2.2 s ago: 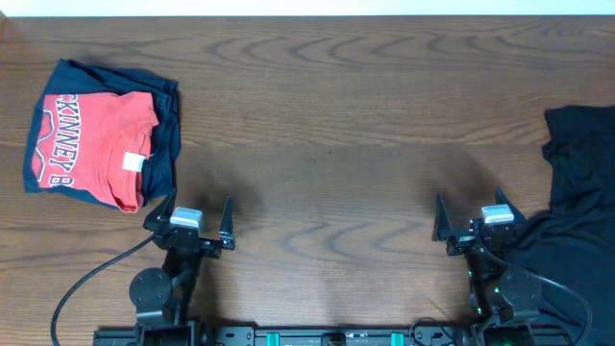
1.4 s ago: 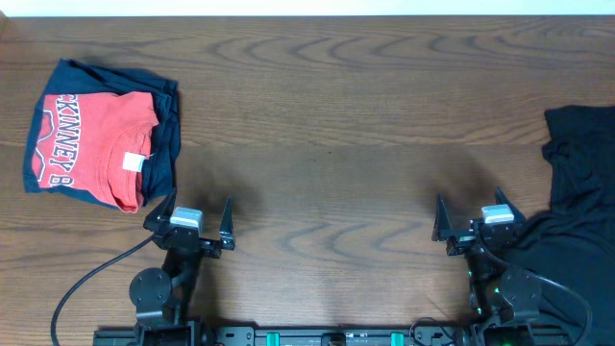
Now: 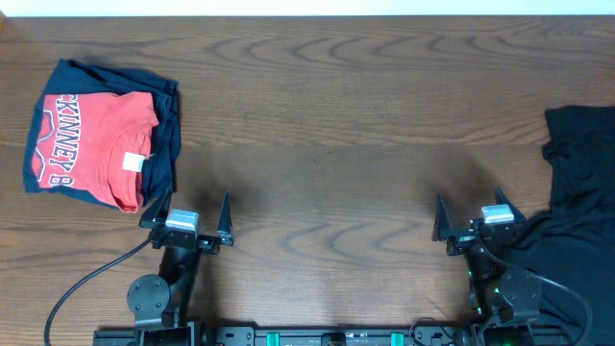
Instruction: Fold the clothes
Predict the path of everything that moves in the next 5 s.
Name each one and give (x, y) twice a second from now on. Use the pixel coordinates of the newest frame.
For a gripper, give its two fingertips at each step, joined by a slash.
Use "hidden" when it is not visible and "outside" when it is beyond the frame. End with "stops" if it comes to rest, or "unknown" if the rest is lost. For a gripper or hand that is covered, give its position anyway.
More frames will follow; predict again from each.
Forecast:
black t-shirt: (575, 231) (575, 231) (575, 231) (575, 231) (575, 231) (572, 227) (541, 213) (476, 193) (411, 172) (398, 169) (398, 170)
robot's left gripper: (175, 184)/(227, 193) (180, 191)/(230, 198) (175, 191)/(225, 192) (173, 175)/(222, 169) (184, 176)/(231, 171) (185, 178)/(232, 172) (181, 171)/(229, 166) (130, 148)/(192, 142) (181, 141)/(233, 140) (196, 142)/(246, 141) (196, 142)/(246, 141)
robot's right gripper: (439, 195)/(493, 189) (435, 198)/(488, 190) (437, 182)/(490, 173) (422, 130)/(469, 131) (548, 111)/(588, 140) (553, 160)/(566, 168) (453, 86)/(453, 86) (261, 186)/(291, 163) (424, 112)/(461, 123) (534, 150)/(557, 175) (552, 167)/(553, 168)

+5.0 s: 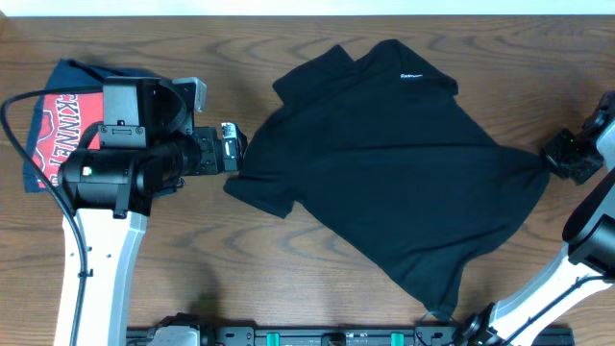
black t-shirt: (398, 170) (463, 165) (464, 167) (464, 167) (450, 173) (402, 180) (402, 180) (411, 180) (411, 180) (411, 180) (373, 164)
robot's left gripper: (196, 142)/(246, 141) (197, 142)/(246, 141) (249, 161)/(284, 165) (294, 192)/(320, 200) (285, 216)/(286, 216) (236, 207)/(242, 207) (225, 189)/(247, 188) (232, 180)/(253, 179) (299, 124)/(317, 129) (307, 125)/(314, 128) (248, 131)/(249, 131)
robot's right gripper: (552, 167)/(553, 168) outside (588, 97)/(608, 122) (552, 106)/(580, 131) (537, 126)/(563, 150) (504, 187)/(526, 212) (515, 222)/(521, 231) (528, 188)/(543, 210) (514, 165)/(532, 190) (493, 178)/(515, 200) (513, 163)/(538, 185)

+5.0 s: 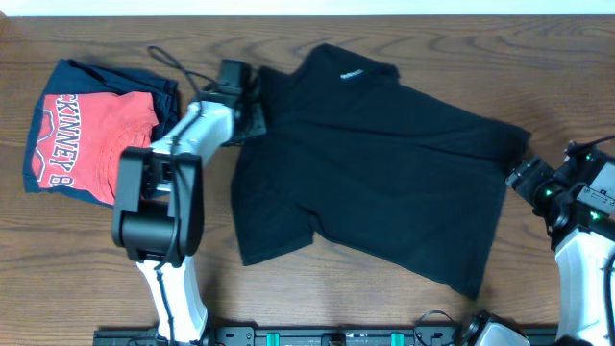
black t-shirt: (373, 164) (366, 162) (369, 160) (373, 157) (374, 157) (374, 157) (374, 157) (391, 161) (396, 164) stops
robot's left gripper: (248, 131)/(249, 131) (239, 147)/(255, 144) (229, 142)/(250, 139) (229, 145)/(249, 141) (226, 150)/(247, 147) (197, 144)/(235, 141) (198, 157)/(236, 153) (198, 168)/(237, 163) (216, 198)/(248, 193) (272, 256)/(295, 261) (279, 268)/(301, 274)
robot's right gripper: (513, 163)/(538, 185) (515, 143)/(537, 162) (510, 129)/(521, 140) (530, 92)/(533, 95) (550, 69)/(574, 92) (501, 170)/(527, 208) (487, 245)/(501, 263) (534, 246)/(534, 246) (528, 225)/(543, 254) (514, 219)/(530, 249) (512, 220)/(528, 250)

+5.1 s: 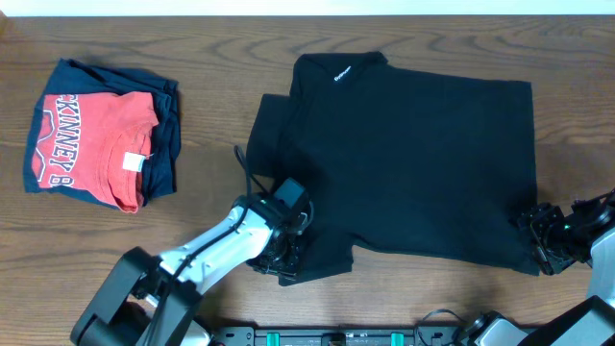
robot's left gripper: (282, 272)/(297, 275) (288, 263)/(291, 264) (289, 261)/(292, 262) (287, 270)/(288, 270) (287, 269)/(288, 270) (298, 240)/(300, 241) (290, 214)/(291, 214) (265, 249)/(283, 249) (289, 252)/(311, 257) stops
robot's right gripper: (512, 220)/(528, 250) (505, 235)/(522, 265) (515, 262)/(521, 272) (506, 273)/(506, 273) (516, 253)/(516, 253) (534, 232)/(534, 232) (530, 222)/(530, 222) (528, 223)/(528, 223) stops

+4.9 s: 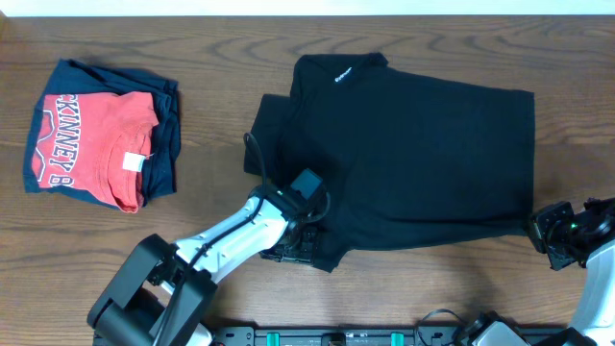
robot's left gripper: (285, 255)/(310, 260) (297, 258)/(300, 259) (279, 259)/(305, 267) (288, 252)/(311, 259) (291, 262)/(292, 262) (302, 250)/(329, 255) (293, 263)/(323, 263) (292, 261)/(314, 260) (300, 267)/(301, 267) (289, 265)/(306, 266) (288, 274)/(322, 273)

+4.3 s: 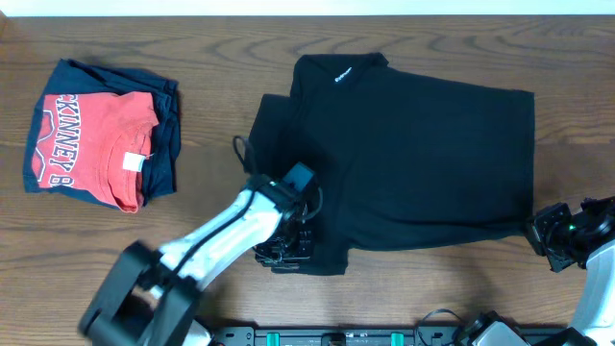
black t-shirt: (392, 161) (392, 161) (392, 161) (392, 161) (392, 161) (392, 161) (392, 161) (392, 161) (394, 157) (398, 149) (400, 143)
robot's left gripper: (298, 268)/(299, 268) (289, 267)/(325, 268) (298, 275)/(311, 273) (303, 279)/(304, 279) (273, 267)/(309, 266) (281, 271)/(307, 271) (299, 281)/(300, 281) (281, 256)/(282, 255) (288, 222)/(289, 222) (298, 193)/(299, 193) (289, 164)/(290, 164)
robot's right gripper: (524, 227)/(524, 227) (524, 227)/(524, 227) (524, 226)/(524, 227) (523, 225)/(523, 226) (523, 224)/(523, 226) (523, 224)/(524, 226) (523, 224)/(524, 226) (519, 219)/(519, 219) (523, 214)/(523, 214) (530, 210)/(530, 210) (531, 196)/(531, 196)

